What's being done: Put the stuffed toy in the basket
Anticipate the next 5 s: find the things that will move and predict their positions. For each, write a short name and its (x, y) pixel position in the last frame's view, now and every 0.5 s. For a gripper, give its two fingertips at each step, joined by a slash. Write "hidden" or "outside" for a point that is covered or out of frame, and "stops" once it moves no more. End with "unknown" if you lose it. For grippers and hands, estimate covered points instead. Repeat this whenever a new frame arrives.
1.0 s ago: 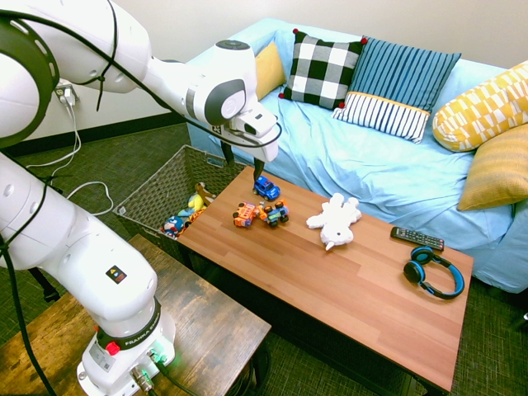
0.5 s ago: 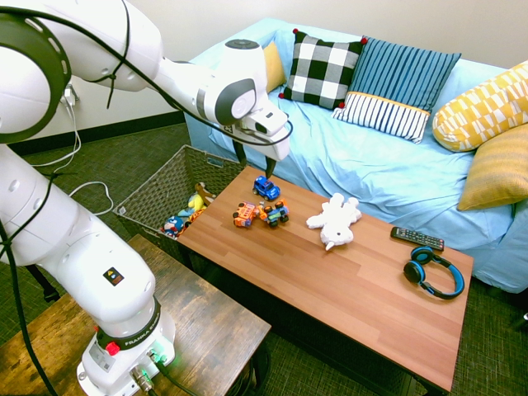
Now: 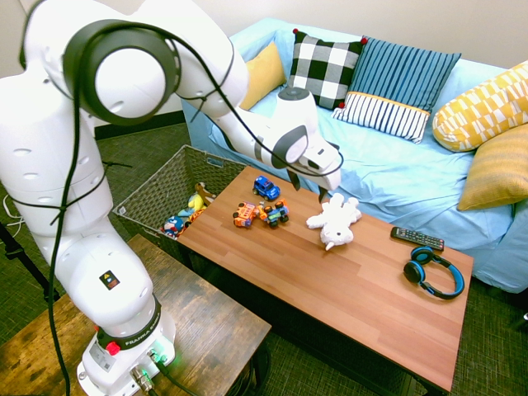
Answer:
white stuffed unicorn: (335, 221) (335, 221) (335, 221) (335, 222) (336, 224) (335, 221) (333, 188) (299, 142) (239, 134) (204, 154) (202, 161)
gripper: (323, 202)/(302, 190) (346, 209)/(325, 199) (348, 221)/(328, 211) (349, 231)/(329, 220) (346, 237)/(330, 226) (343, 234)/(333, 228) (340, 197)/(337, 195) (300, 145)/(297, 144) (243, 138)/(240, 138) (206, 158)/(203, 158) (201, 169)/(198, 169)

